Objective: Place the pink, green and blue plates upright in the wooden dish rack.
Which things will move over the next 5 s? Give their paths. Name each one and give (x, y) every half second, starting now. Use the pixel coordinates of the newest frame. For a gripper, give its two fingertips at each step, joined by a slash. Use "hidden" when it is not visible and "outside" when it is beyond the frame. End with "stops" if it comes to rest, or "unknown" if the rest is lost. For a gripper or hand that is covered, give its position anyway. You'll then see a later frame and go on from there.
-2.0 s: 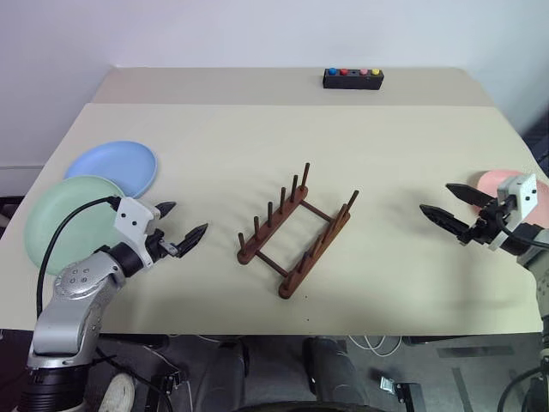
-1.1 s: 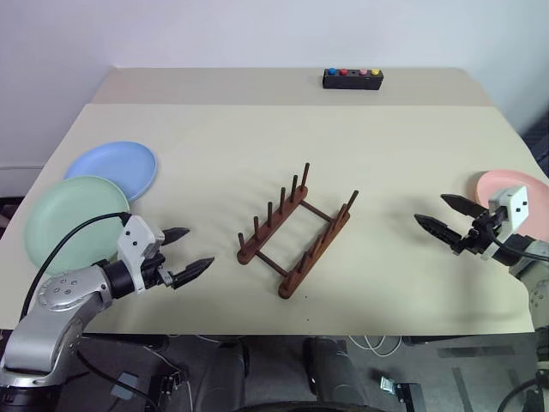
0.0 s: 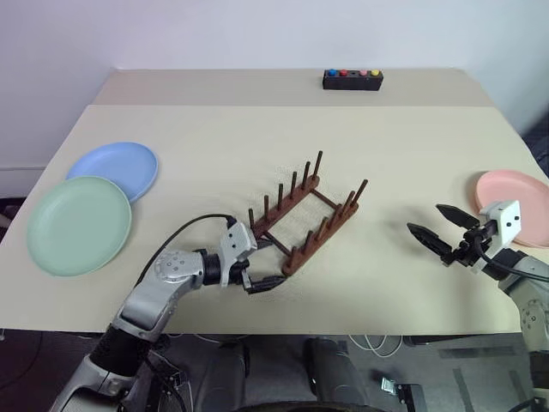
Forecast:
wooden dish rack: (307, 216) (309, 212) (320, 204) (331, 199) (358, 206) (357, 206) (357, 206) (356, 204) (351, 193) (347, 183) (345, 179)
left gripper: (274, 243)/(287, 277) (279, 240)/(293, 273) (284, 241)/(288, 253) (290, 232)/(295, 244) (307, 229)/(311, 243) (282, 215)/(294, 246) (274, 227)/(287, 255) (311, 257)/(314, 261) (304, 236)/(307, 239) (298, 215)/(301, 218) (286, 220)/(289, 222)
right gripper: (436, 205)/(407, 224) (429, 203)/(401, 221) (425, 207)/(398, 226) (402, 226)/(382, 253) (418, 232)/(394, 257) (424, 223)/(396, 247) (420, 227)/(395, 252) (402, 245)/(397, 251) (396, 231)/(390, 236) (389, 216)/(383, 221) (418, 212)/(412, 217)

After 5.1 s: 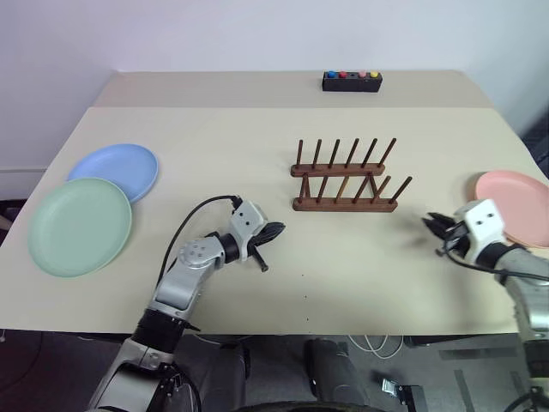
pink plate: (522, 209) (522, 209) (522, 209) (493, 164) (457, 108) (415, 87) (399, 108) (401, 114) (401, 126) (399, 144) (399, 148)
left gripper: (283, 224)/(286, 227) (286, 233)/(289, 239) (288, 234)/(292, 241) (290, 233)/(293, 240) (291, 232)/(295, 239) (293, 230)/(296, 237) (294, 229)/(297, 236) (294, 228)/(297, 235) (293, 227)/(297, 234) (293, 227)/(297, 234) (260, 205)/(265, 212)
right gripper: (428, 213)/(422, 218) (479, 209)/(456, 211) (486, 209)/(466, 220) (466, 170)/(451, 177) (443, 119)/(427, 125) (423, 94)/(405, 98) (416, 105)/(402, 107) (421, 105)/(411, 104) (425, 110)/(417, 109) (434, 103)/(428, 101) (441, 70)/(423, 78)

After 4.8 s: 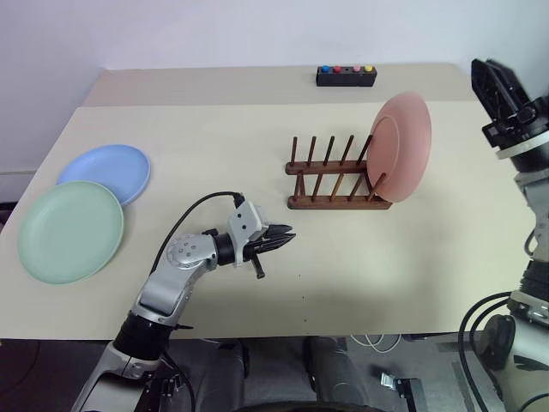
green plate: (71, 232) (71, 232) (71, 232) (71, 232) (70, 226) (97, 204) (191, 149) (237, 137) (250, 140) (272, 109) (298, 68)
left gripper: (293, 227)/(296, 234) (211, 172)/(218, 177) (77, 163)/(83, 160) (14, 224)/(25, 210) (20, 253)/(29, 245) (45, 223)/(51, 221) (130, 137)/(137, 135) (179, 113)/(185, 111) (192, 114)/(199, 112) (168, 114)/(185, 111) (136, 113)/(167, 108)
right gripper: (490, 59)/(474, 60) (368, 87)/(347, 106) (308, 119)/(289, 143) (297, 136)/(281, 158) (294, 138)/(278, 162) (291, 141)/(276, 167) (276, 158)/(269, 189) (262, 174)/(260, 204) (262, 188)/(264, 205) (280, 158)/(277, 170) (302, 117)/(291, 126)

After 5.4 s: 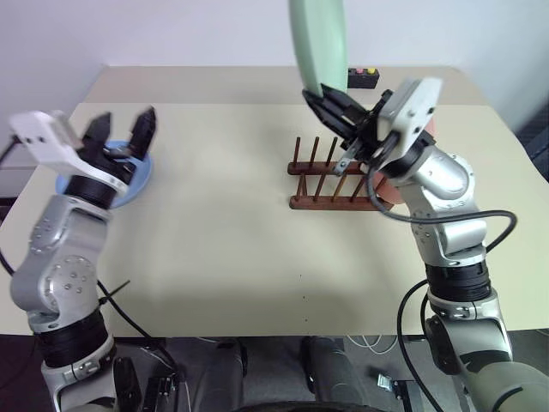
pink plate: (399, 148) (399, 148) (399, 148) (399, 148) (401, 148) (406, 149) (412, 149) (418, 151) (421, 152) stops
green plate: (318, 36) (364, 80) (363, 102) (359, 112) (362, 121) (360, 133) (358, 145) stops
left gripper: (110, 112)/(153, 106) (185, 153)/(221, 159) (224, 190)/(255, 209) (235, 205)/(264, 229) (237, 205)/(265, 229) (238, 205)/(267, 230) (240, 205)/(268, 230) (236, 199)/(265, 224) (128, 185)/(154, 184) (53, 199)/(76, 183) (65, 201)/(74, 196)
right gripper: (319, 84)/(303, 91) (373, 100)/(358, 101) (378, 116)/(365, 117) (376, 122)/(364, 122) (380, 122)/(368, 122) (381, 119)/(369, 120) (382, 116)/(370, 119) (361, 92)/(341, 117) (314, 95)/(288, 139) (296, 114)/(268, 158) (306, 114)/(276, 155)

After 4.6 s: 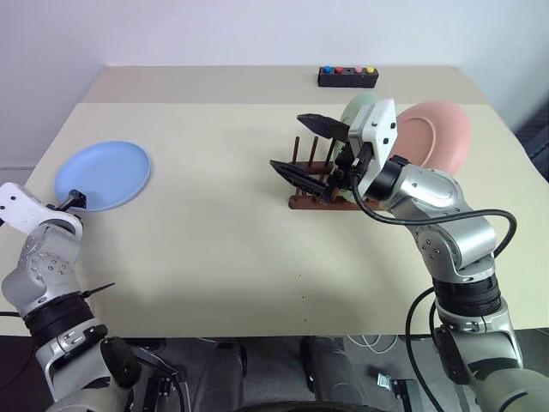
blue plate: (102, 177) (111, 171) (168, 144) (226, 118) (275, 94) (273, 94) (270, 88) (286, 26) (308, 85) (318, 112) (319, 136)
left gripper: (51, 206)/(74, 191) (69, 200)/(74, 197) (120, 157)/(125, 155) (171, 115)/(177, 113) (215, 76)/(221, 75) (178, 48)/(207, 39) (107, 17)/(157, 6) (109, 109)/(160, 112) (212, 175)/(246, 199) (240, 195)/(270, 223) (241, 196)/(270, 225)
right gripper: (297, 117)/(269, 161) (308, 113)/(277, 154) (295, 123)/(273, 165) (282, 133)/(269, 176) (269, 148)/(267, 179) (268, 153)/(268, 170) (264, 154)/(267, 161) (282, 78)/(268, 86) (319, 105)/(304, 109) (331, 114)/(318, 116) (331, 114)/(317, 114)

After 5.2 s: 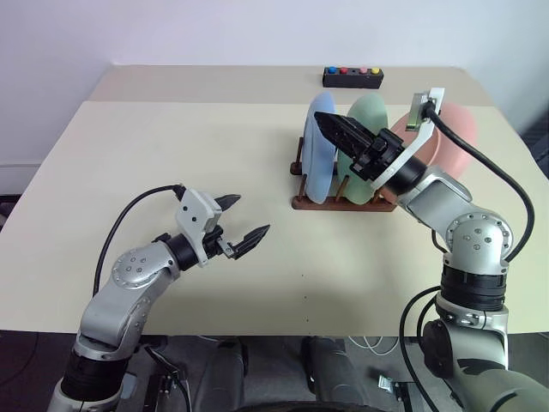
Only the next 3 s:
pink plate: (428, 154) (428, 154) (427, 153) (423, 152) (415, 151) (406, 149) (401, 148)
left gripper: (241, 196)/(270, 225) (241, 196)/(270, 225) (258, 196)/(285, 228) (281, 197)/(304, 232) (279, 197)/(302, 231) (269, 194)/(293, 227) (226, 184)/(254, 206)
right gripper: (330, 113)/(315, 112) (345, 85)/(320, 97) (421, 87)/(402, 102) (482, 134)/(478, 138) (457, 133)/(452, 141) (447, 148)/(443, 155) (476, 184)/(473, 187)

